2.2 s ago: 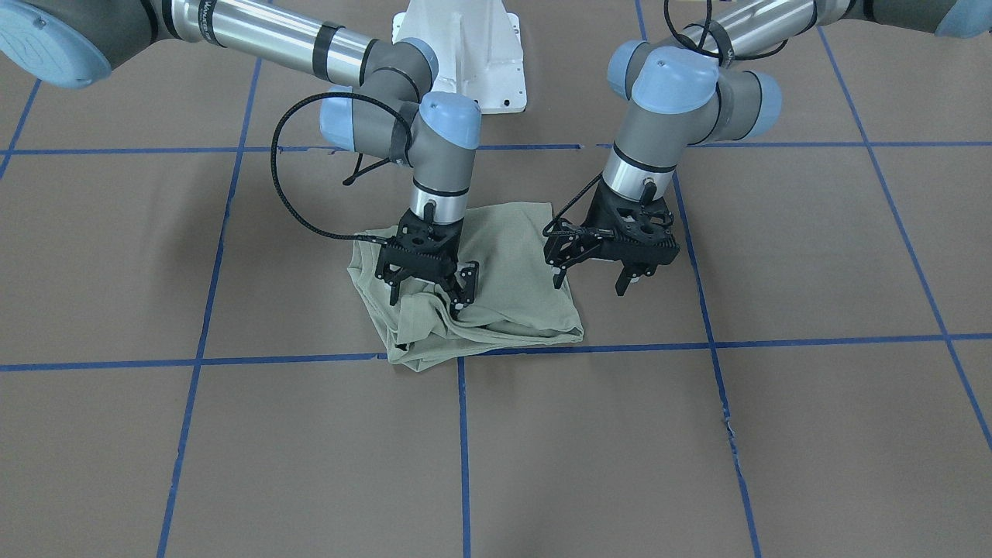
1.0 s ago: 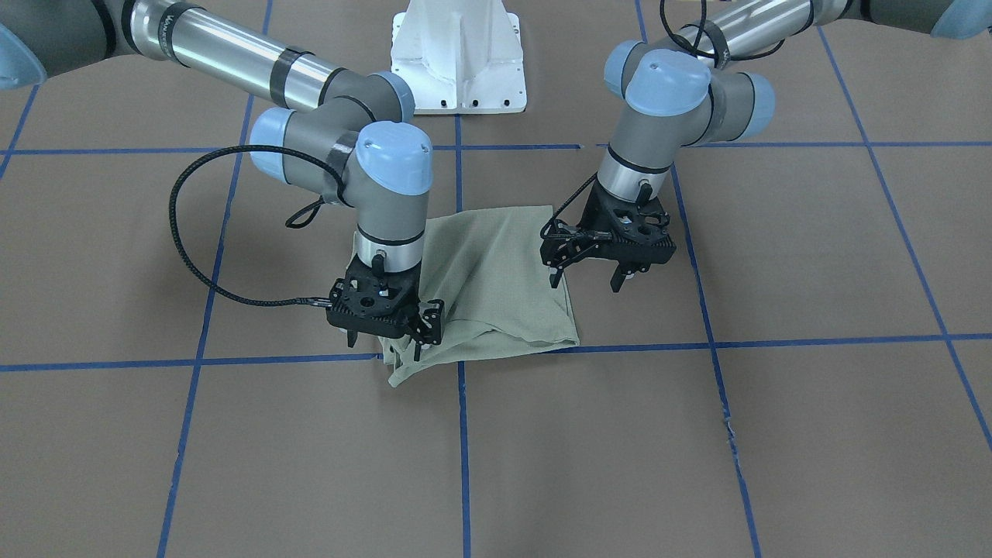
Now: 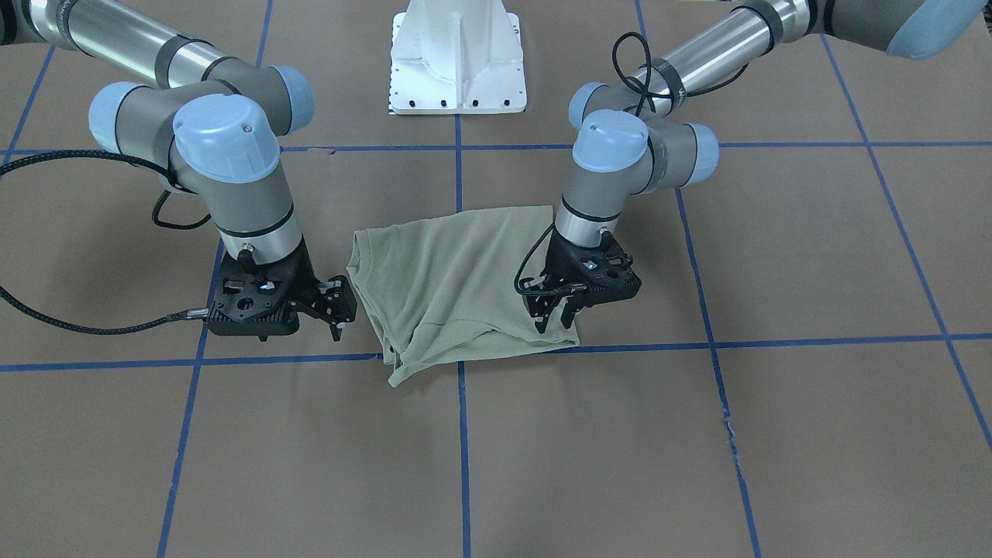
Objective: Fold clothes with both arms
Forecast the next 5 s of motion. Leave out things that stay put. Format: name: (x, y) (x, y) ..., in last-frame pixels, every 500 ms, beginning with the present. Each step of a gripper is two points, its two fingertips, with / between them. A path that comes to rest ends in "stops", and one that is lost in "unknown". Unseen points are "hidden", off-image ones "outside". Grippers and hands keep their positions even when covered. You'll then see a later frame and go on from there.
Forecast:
folded sage green shirt: (465, 287) (465, 287) (465, 287) (465, 287) (465, 287) (467, 288) (473, 292) (479, 296) stops
robot's left gripper: (568, 323)/(536, 329) (561, 322)/(537, 326) (562, 319)/(538, 322) (569, 313)/(544, 315) (562, 306)/(538, 307) (557, 305)/(545, 306) (563, 310)/(562, 310) (581, 323)/(580, 323) (594, 323)/(593, 323) (626, 317)/(590, 314) (747, 280)/(686, 266)
robot's right gripper: (336, 336)/(269, 336) (334, 336)/(268, 336) (333, 336)/(267, 336) (332, 336)/(267, 335) (331, 336)/(265, 335) (332, 336)/(266, 335) (332, 336)/(267, 335) (332, 336)/(266, 335) (324, 339)/(257, 340) (269, 350)/(198, 355) (61, 368)/outside

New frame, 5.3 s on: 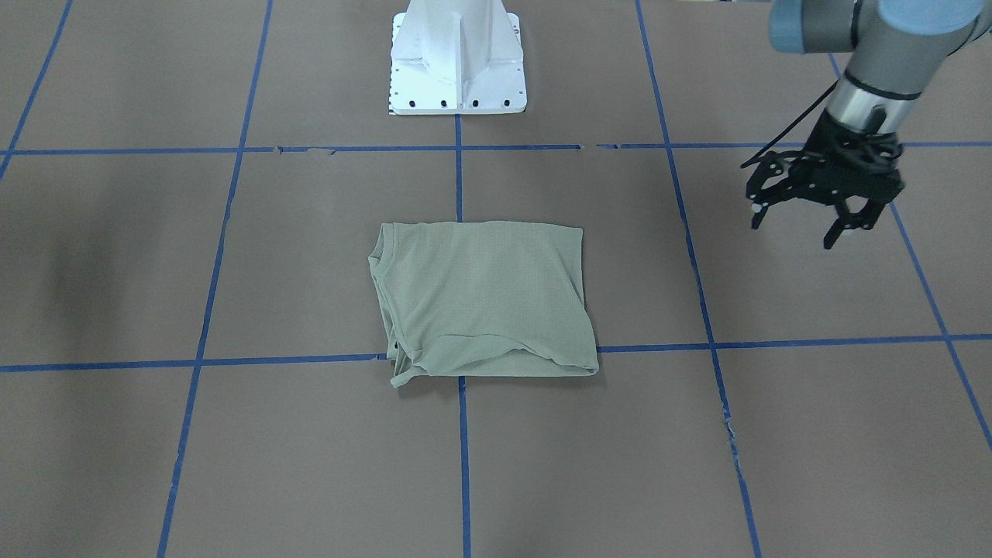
robot's left gripper: (851, 232)/(783, 213) (989, 201)/(919, 194) outside outside outside stops

